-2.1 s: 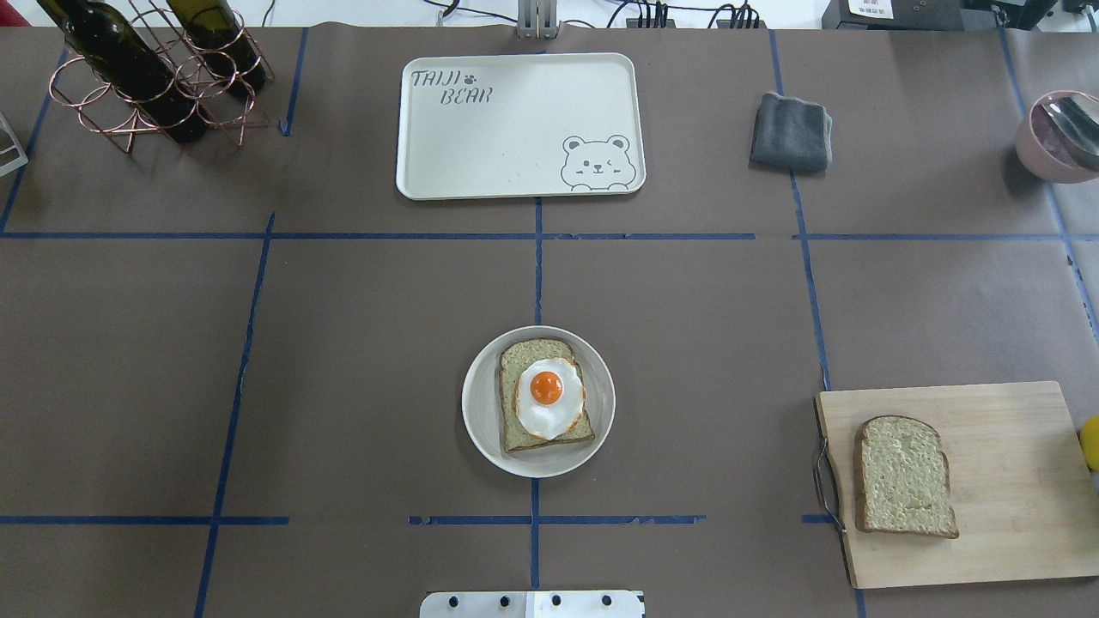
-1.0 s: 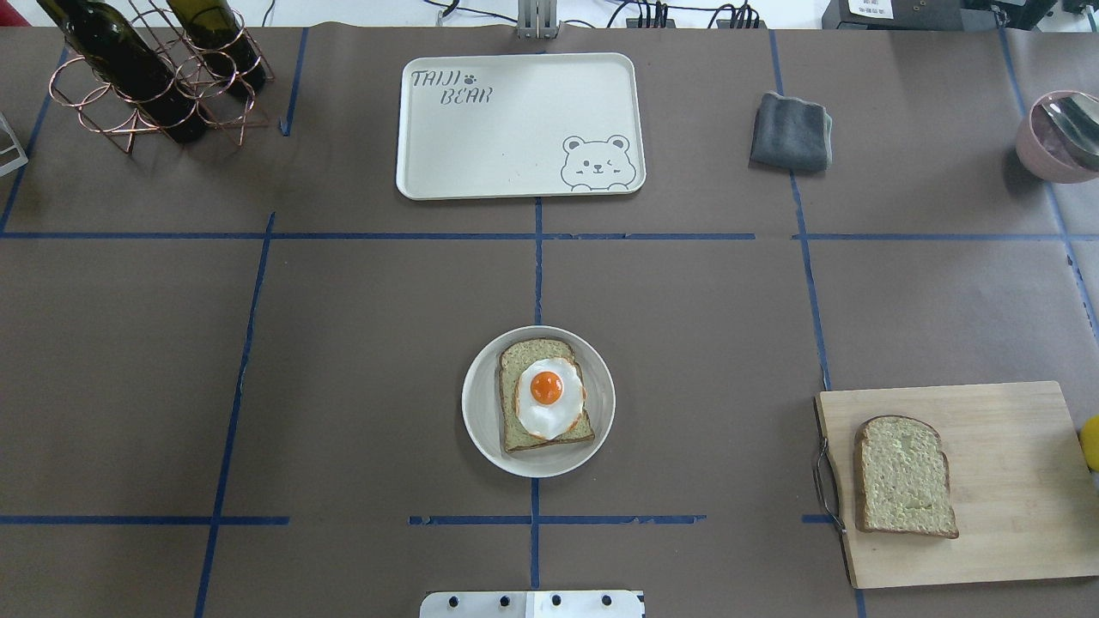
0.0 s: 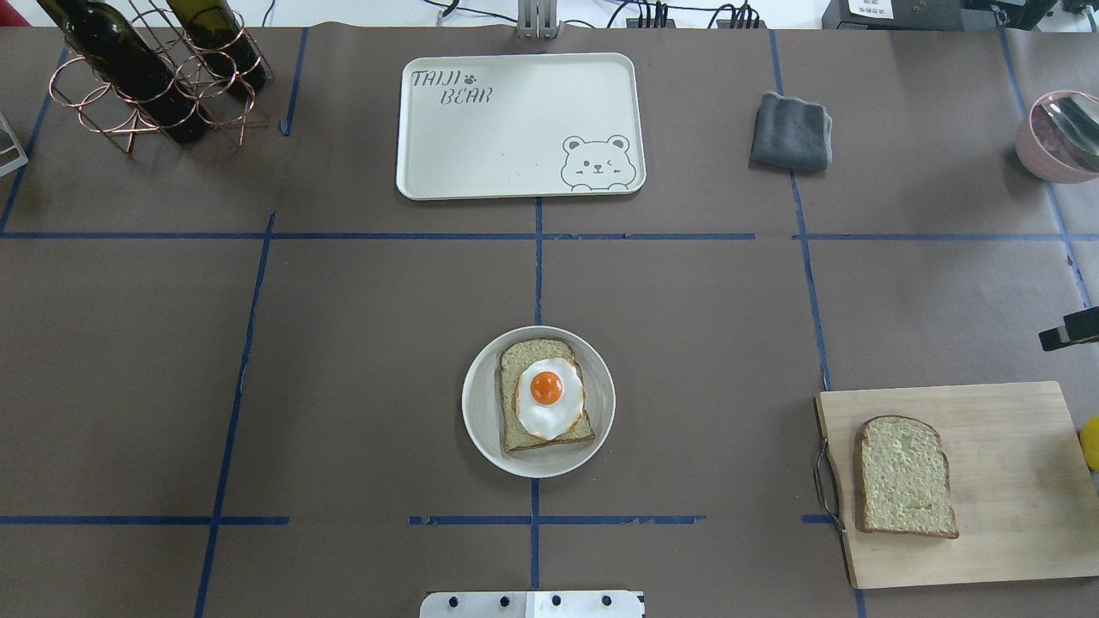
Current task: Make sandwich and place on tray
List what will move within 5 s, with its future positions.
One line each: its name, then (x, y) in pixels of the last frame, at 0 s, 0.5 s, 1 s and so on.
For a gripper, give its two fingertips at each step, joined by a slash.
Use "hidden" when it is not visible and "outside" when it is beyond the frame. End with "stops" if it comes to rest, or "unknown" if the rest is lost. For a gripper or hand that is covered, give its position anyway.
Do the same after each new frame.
slice of bread: (905, 477) (905, 477) (905, 477) (905, 477) (905, 477) (902, 477) (847, 466) (793, 456) (681, 434) (554, 407) (541, 392)
robot's right gripper: (1043, 344)/(1097, 346) (969, 403)/(1024, 407) (922, 445)/(977, 444) (914, 464)/(970, 465) (917, 470)/(959, 472) (935, 473)/(939, 473) (932, 471)/(936, 471) (872, 453)/(875, 453) (704, 413)/(707, 413) (584, 395)/(587, 396) (573, 376)/(576, 376)

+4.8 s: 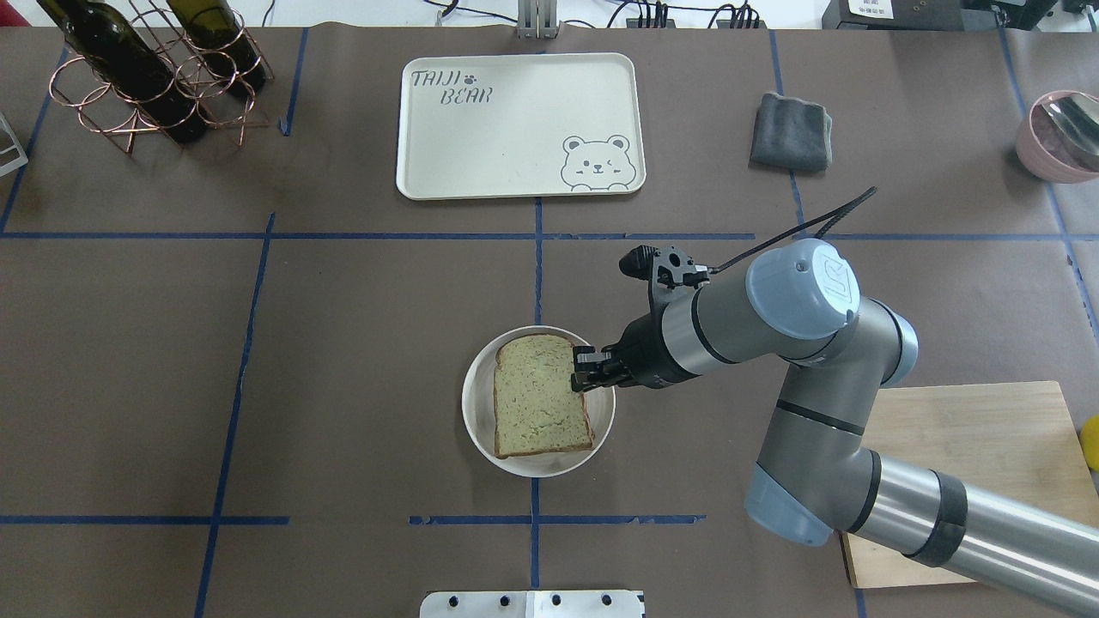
robot's left gripper: outside outside outside outside outside outside (73, 254)/(123, 244) (300, 335)/(354, 313) (398, 383)/(451, 367) (434, 406)/(474, 396) (453, 419)/(489, 411)
robot's right gripper: (575, 384)/(578, 384) (573, 370)/(576, 370) (575, 379)/(578, 379) (572, 381)/(581, 382) (555, 371)/(608, 377) (644, 324)/(699, 338) (811, 287)/(865, 304) (919, 301)/(974, 308) (934, 306)/(990, 312) stops

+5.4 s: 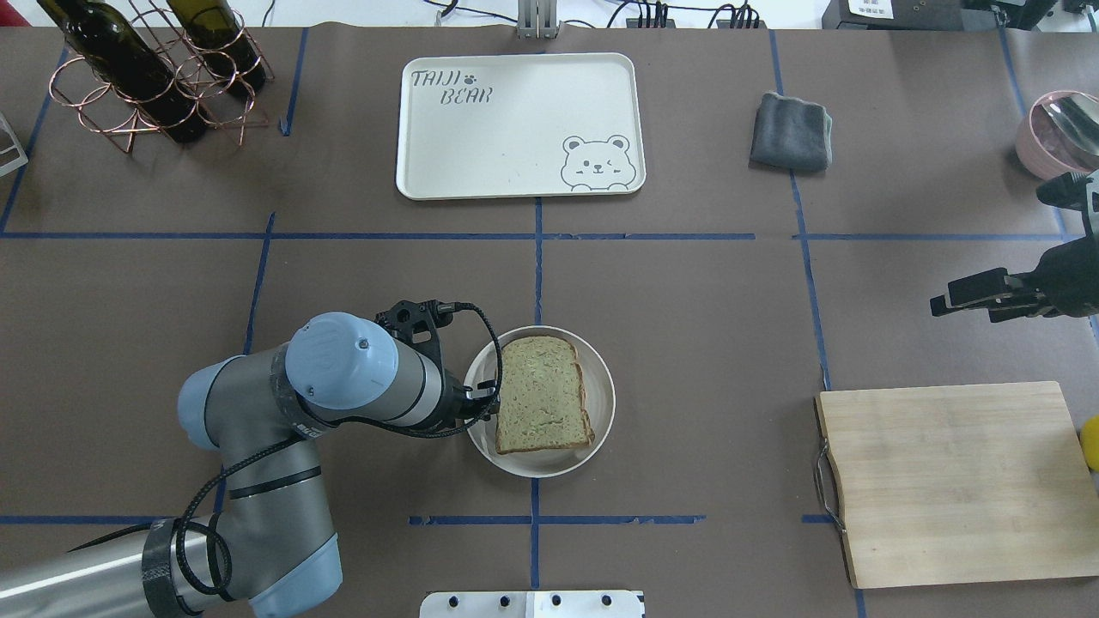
slice of bread: (543, 395) (547, 396) (552, 394) (561, 365) (561, 255) (556, 168) (535, 116) (528, 109) (535, 113) stops
round white plate: (538, 402) (543, 403) (548, 401) (558, 372) (559, 260) (550, 172) (528, 118) (521, 110) (526, 115) stops
slice of bread: (544, 395) (549, 396) (554, 394) (563, 365) (563, 256) (555, 169) (534, 118) (526, 110) (532, 115) stops
robot's left gripper: (459, 421)/(490, 414) (471, 419)/(481, 417) (483, 416)/(486, 415) (491, 388)/(493, 387) (494, 290)/(496, 289) (493, 182)/(495, 181) (471, 151)/(472, 150) (469, 145)/(471, 143) (478, 151)/(480, 149) (479, 155)/(486, 149) (420, 176)/(429, 170)

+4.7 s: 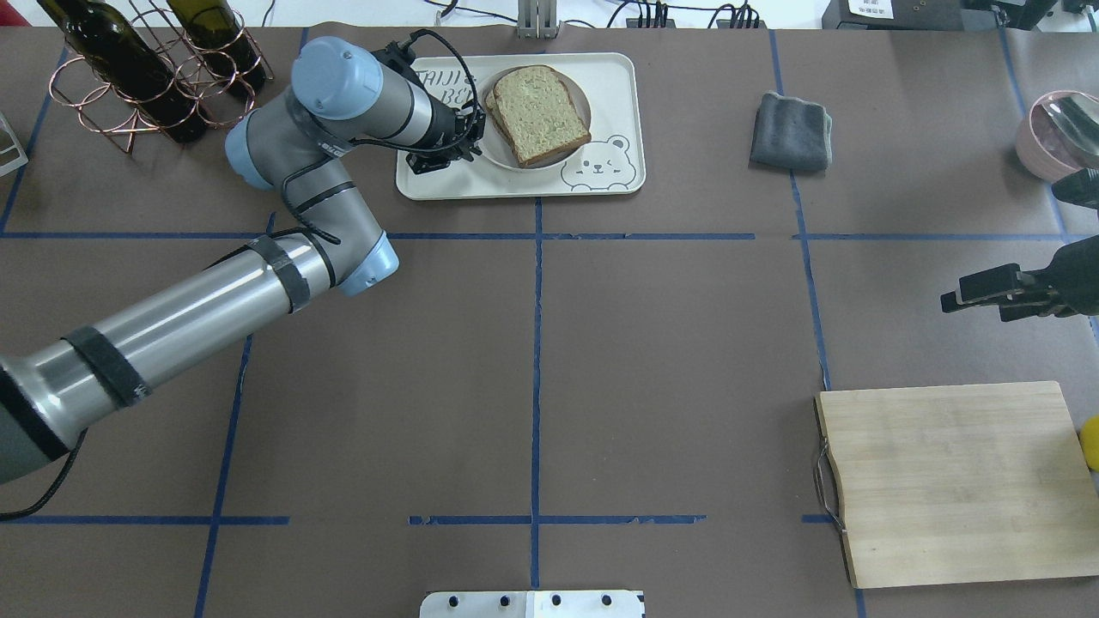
robot's left gripper: (469, 158)/(475, 152) (375, 191)/(385, 186) (153, 224)/(189, 221) outside outside outside outside outside stops
robot's right gripper: (944, 305)/(999, 313) (963, 301)/(1020, 312) (1013, 316)/(1073, 327) (1089, 326)/outside outside outside outside outside outside stops

